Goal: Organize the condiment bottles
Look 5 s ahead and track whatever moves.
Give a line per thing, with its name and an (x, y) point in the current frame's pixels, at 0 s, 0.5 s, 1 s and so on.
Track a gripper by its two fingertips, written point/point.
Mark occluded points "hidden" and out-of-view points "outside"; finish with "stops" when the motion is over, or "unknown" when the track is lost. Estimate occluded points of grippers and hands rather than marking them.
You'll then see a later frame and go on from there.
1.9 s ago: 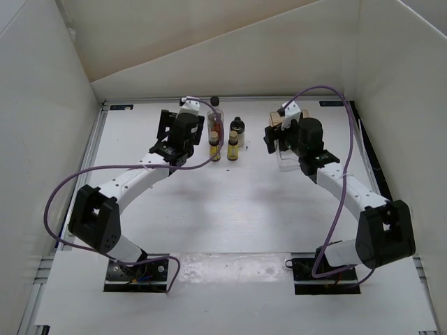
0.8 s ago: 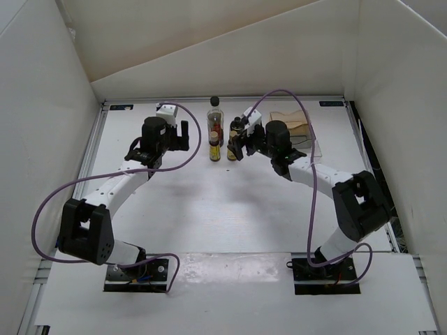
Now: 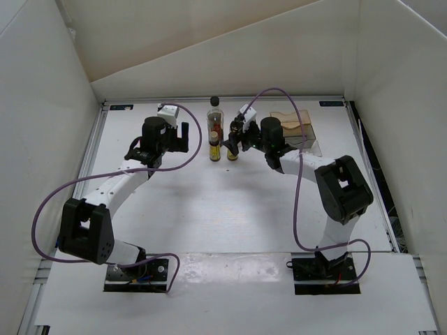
small yellow-label bottle: (233, 147) (233, 147) (233, 147) (232, 148) (236, 153) (264, 136) (275, 117) (280, 103) (283, 108) (281, 115) (280, 118)
robot's left gripper: (165, 135)/(187, 139) (166, 136)/(187, 140) (166, 136)/(188, 139) (166, 136)/(188, 139) (167, 135)/(188, 139) (173, 134)/(194, 138) (175, 131)/(197, 135) (176, 129)/(197, 134) stops
robot's right gripper: (223, 142)/(237, 129) (224, 137)/(236, 127) (224, 138)/(234, 130) (226, 138)/(231, 135) (227, 145)/(232, 141) (255, 125)/(261, 120) (271, 108)/(277, 105) (276, 90)/(282, 88) (280, 96)/(286, 94) (279, 104)/(284, 103) (278, 107)/(284, 105)

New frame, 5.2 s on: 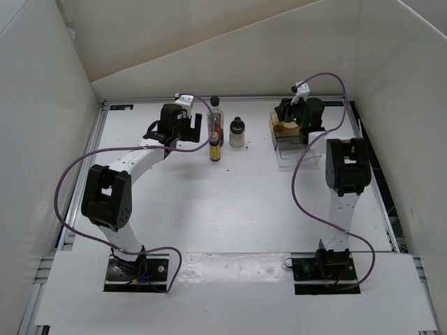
black-capped white shaker: (237, 133) (237, 133) (237, 133) (237, 133) (237, 133) (236, 134) (242, 133) (257, 129) (277, 130) (285, 128) (286, 129)
robot's right gripper: (276, 108)/(285, 105) (276, 111)/(288, 107) (261, 105)/(274, 97) (237, 132)/(247, 124) (231, 124)/(241, 116) (232, 123)/(237, 119) (238, 127)/(242, 124) (253, 117)/(258, 114) (283, 118)/(289, 115) (284, 112)/(289, 110) (287, 115)/(292, 113)

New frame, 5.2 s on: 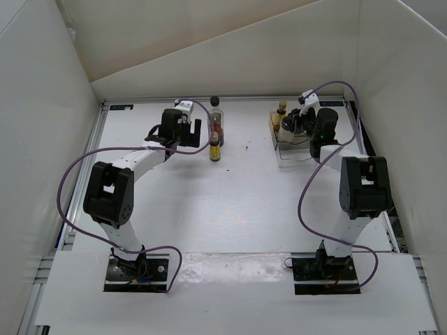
tall clear red-label bottle: (216, 124) (216, 124) (216, 124) (216, 124) (216, 124) (216, 124) (216, 124) (216, 124) (216, 124) (216, 124) (230, 123)
robot's left gripper: (178, 134)/(198, 138) (178, 133)/(198, 137) (179, 134)/(198, 138) (177, 135)/(197, 139) (169, 131)/(190, 133) (162, 131)/(183, 132) (160, 131)/(181, 132) (157, 131)/(178, 131) stops
robot's right gripper: (286, 117)/(291, 115) (284, 121)/(289, 119) (279, 121)/(292, 115) (277, 106)/(293, 97) (227, 122)/(238, 109) (216, 114)/(225, 102) (210, 110)/(220, 97) (205, 106)/(214, 95) (202, 105)/(209, 95) (204, 104)/(208, 99) (216, 104)/(221, 99)

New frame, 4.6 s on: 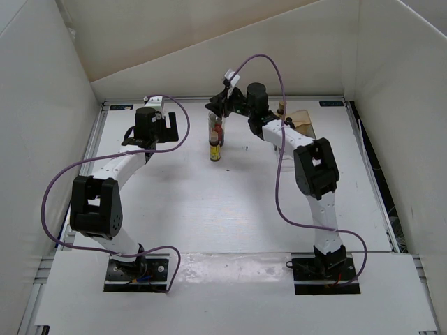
tall clear red-label bottle: (217, 124) (235, 123) (245, 120) (270, 123) (293, 133) (302, 131) (303, 138) (293, 140) (288, 141) stops
robot's left gripper: (155, 131)/(176, 131) (156, 131)/(177, 131) (158, 132)/(179, 132) (163, 131)/(184, 131) (169, 127)/(189, 129) (171, 127)/(192, 128) stops
robot's right gripper: (206, 105)/(209, 100) (226, 100)/(230, 96) (234, 98)/(239, 93) (262, 93)/(268, 88) (287, 105)/(294, 101) (300, 102)/(307, 98) (303, 109)/(310, 107) (293, 111)/(300, 108) (284, 116)/(290, 113) (282, 114)/(294, 108) (281, 112)/(301, 102)

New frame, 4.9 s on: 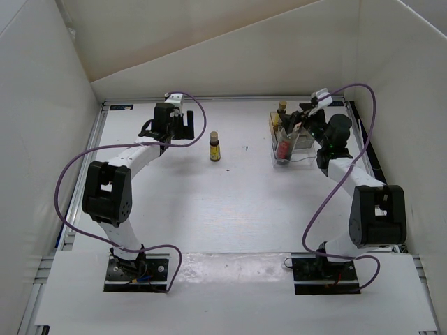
small yellow-label bottle: (214, 147) (214, 147) (214, 147) (214, 147) (214, 147) (214, 147) (215, 147) (218, 147) (237, 131) (275, 97) (319, 95)
robot's left gripper: (172, 129)/(193, 130) (172, 129)/(193, 130) (171, 131)/(191, 132) (165, 130)/(185, 130) (162, 131)/(182, 131) (161, 131)/(181, 130) (160, 131)/(180, 130) (160, 131)/(180, 130) (161, 130)/(181, 129) (167, 128)/(187, 128) (173, 122)/(193, 123)
robot's right gripper: (280, 113)/(299, 104) (281, 98)/(302, 85) (227, 125)/(241, 106) (211, 138)/(222, 122) (206, 143)/(216, 128) (203, 140)/(213, 126) (204, 140)/(211, 130) (207, 138)/(210, 133) (215, 121)/(219, 115) (267, 84)/(274, 78) (322, 70)/(330, 67)

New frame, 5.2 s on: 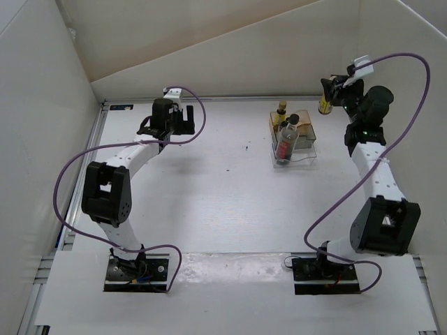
small yellow-label bottle: (328, 98) (318, 111) (311, 115) (309, 109) (305, 110) (301, 110) (299, 115) stops
robot's right gripper: (323, 78)/(331, 75) (314, 95)/(321, 94) (309, 97)/(315, 96) (307, 91)/(313, 90) (302, 94)/(308, 93) (297, 97)/(303, 95) (294, 104)/(298, 102) (290, 108)/(300, 105) (289, 108)/(301, 105) (293, 97)/(306, 92) (305, 84)/(321, 77)

